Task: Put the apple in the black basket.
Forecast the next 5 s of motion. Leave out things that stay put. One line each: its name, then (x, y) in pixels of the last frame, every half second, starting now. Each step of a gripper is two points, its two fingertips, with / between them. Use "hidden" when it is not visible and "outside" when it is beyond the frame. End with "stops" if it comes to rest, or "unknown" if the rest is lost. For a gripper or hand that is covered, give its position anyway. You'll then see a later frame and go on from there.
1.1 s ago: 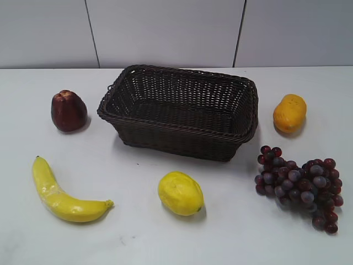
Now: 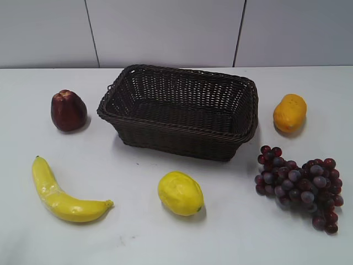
dark red apple: (69, 111) (69, 111) (69, 111) (67, 112) (64, 82) (124, 56) (170, 91) (172, 112) stops
robot's left gripper: outside outside/(7, 66) (47, 83)/(78, 87) (59, 105)/(84, 110) (47, 79)/(73, 84) (124, 20)/(150, 28) (171, 85)/(193, 94) (169, 101)/(193, 112) (158, 36)/(188, 47) outside/(81, 0) outside

